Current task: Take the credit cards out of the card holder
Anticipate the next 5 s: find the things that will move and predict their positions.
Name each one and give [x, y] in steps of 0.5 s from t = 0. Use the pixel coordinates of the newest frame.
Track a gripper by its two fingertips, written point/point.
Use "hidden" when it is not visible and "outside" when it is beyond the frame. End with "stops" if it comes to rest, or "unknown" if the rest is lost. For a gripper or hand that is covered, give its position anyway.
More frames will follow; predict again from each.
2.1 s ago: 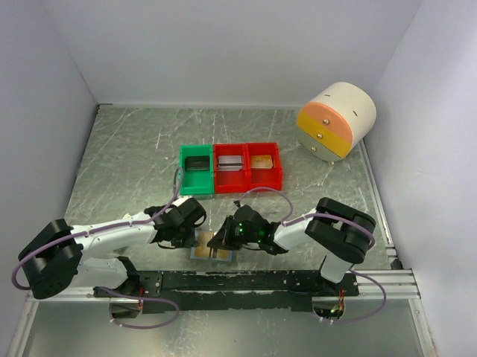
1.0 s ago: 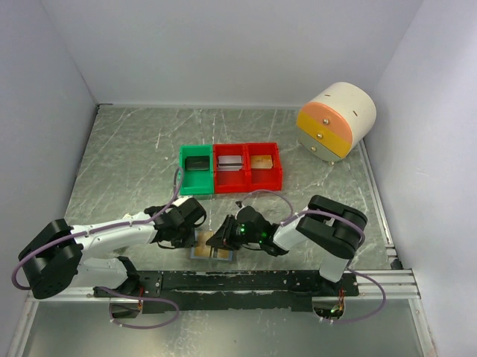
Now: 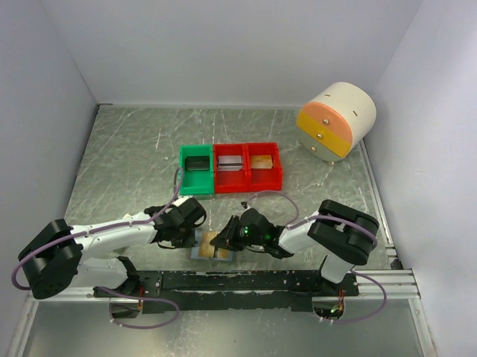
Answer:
gold credit card: [209, 245] [204, 244] [207, 244] [209, 246] [211, 246] [212, 245] [212, 245] [219, 239] [231, 216] [252, 179] [280, 159]
robot's left gripper: [191, 245]/[194, 245] [191, 245]/[194, 245] [192, 244]/[195, 244] [206, 234]/[210, 234] [204, 244]/[205, 244] [201, 246]/[202, 246] [201, 246]/[202, 246] [199, 244]/[202, 243] [180, 212]/[205, 209] [139, 193]/[165, 186] [129, 189]/[155, 182]
robot's right gripper: [211, 242]/[212, 243] [206, 242]/[208, 243] [210, 242]/[211, 242] [211, 243]/[212, 244] [211, 243]/[213, 244] [213, 242]/[214, 243] [210, 242]/[211, 243] [217, 238]/[218, 238] [231, 218]/[231, 218] [260, 169]/[261, 169] [279, 158]/[280, 158]

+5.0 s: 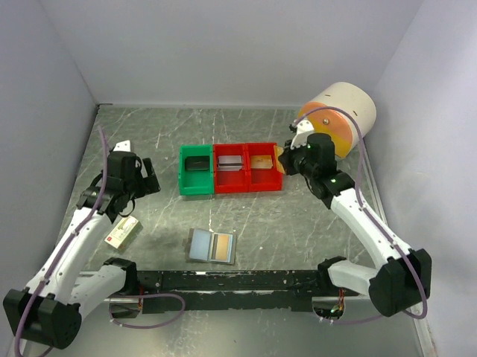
gold credit card: [280, 159] hidden hidden hidden hidden hidden hidden hidden hidden hidden [262, 162]
robot's right gripper: [279, 158]/[279, 158] [262, 165]/[262, 164] [264, 164]/[264, 163] [261, 159]/[261, 159] [261, 157]/[261, 156] [260, 159]/[261, 156] [261, 163]/[262, 157] [262, 165]/[264, 156] [262, 167]/[264, 157] [260, 162]/[264, 152] [250, 149]/[273, 143]

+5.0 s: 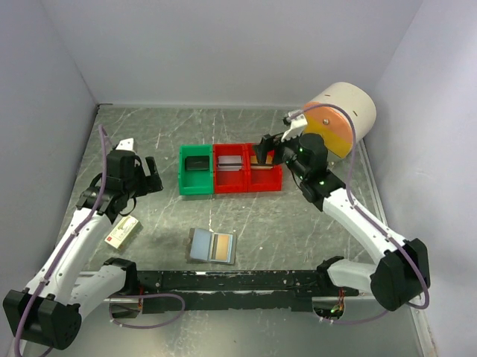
robot's left gripper: [134, 186]/[159, 180] [141, 185]/[166, 181] [171, 193]/[188, 193] [199, 228]/[211, 230] [204, 236]/[214, 237] [202, 246]/[211, 246] [204, 250]/[209, 249] [206, 247]/[207, 247] [203, 241]/[210, 240] [203, 243]/[209, 242] [206, 243]/[207, 243]
robot's right gripper: [253, 145]/[275, 138] [222, 194]/[238, 195] [211, 226]/[230, 229] [221, 232]/[230, 235] [221, 239]/[228, 242] [221, 240]/[226, 243] stops

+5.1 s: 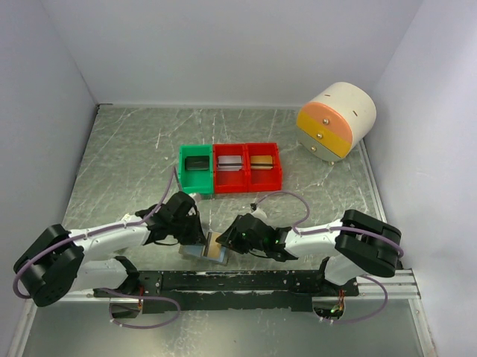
robot's right gripper: [218, 240]/[223, 244] [216, 240]/[222, 243] [211, 239]/[218, 241] [213, 240]/[219, 243] [210, 240]/[217, 243] [210, 240]/[217, 243] [209, 239]/[217, 242] [206, 242]/[214, 244] stops

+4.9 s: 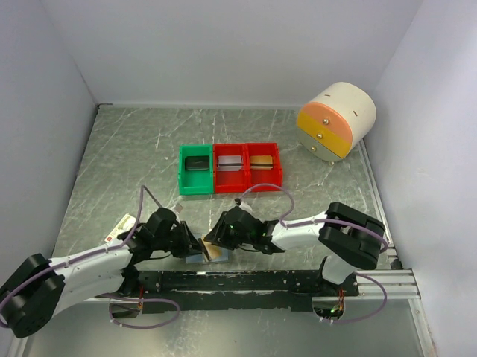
gold credit card: [211, 247] [212, 246] [211, 245] [210, 244] [203, 244] [197, 234] [194, 221] [205, 212] [208, 205] [207, 210] [208, 214]
robot's left gripper: [202, 251]/[205, 249] [202, 249]/[203, 249] [204, 246]/[205, 245] [205, 244]/[207, 243] [200, 243]/[200, 243] [192, 231]/[192, 231] [190, 222]/[190, 222] [202, 214]/[202, 214] [202, 206]/[202, 206] [201, 211]/[201, 211] [201, 215]/[201, 215]
robot's right gripper: [206, 240]/[213, 243] [206, 240]/[213, 243] [210, 241]/[218, 243] [209, 242]/[216, 244] [212, 240]/[220, 243] [213, 230]/[226, 233] [238, 209]/[255, 213] [244, 203]/[255, 207] [216, 217]/[221, 215] [210, 216]/[212, 214] [210, 213]/[210, 212]

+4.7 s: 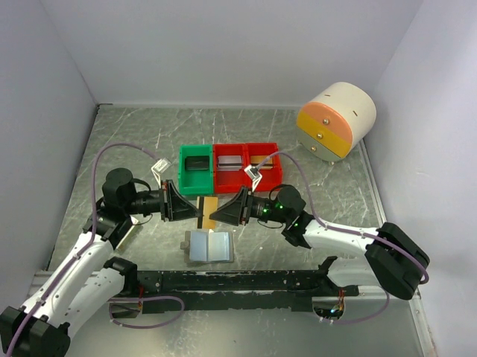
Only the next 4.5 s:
gold credit card: [207, 213] [208, 215] [207, 215] [220, 205] [237, 192] [249, 179] hidden hidden hidden hidden
robot's left gripper: [201, 213]/[201, 213] [201, 215]/[201, 215] [201, 215]/[201, 215] [190, 202]/[200, 207] [144, 184]/[168, 183] [136, 183]/[162, 178] [127, 187]/[152, 180] stops
robot's right gripper: [210, 215]/[211, 213] [208, 214]/[208, 213] [207, 215]/[207, 215] [211, 211]/[211, 210] [236, 194]/[237, 194] [249, 180]/[250, 180] [275, 162]/[276, 162] [260, 165]/[261, 164] [263, 156]/[263, 156] [261, 163]/[261, 162]

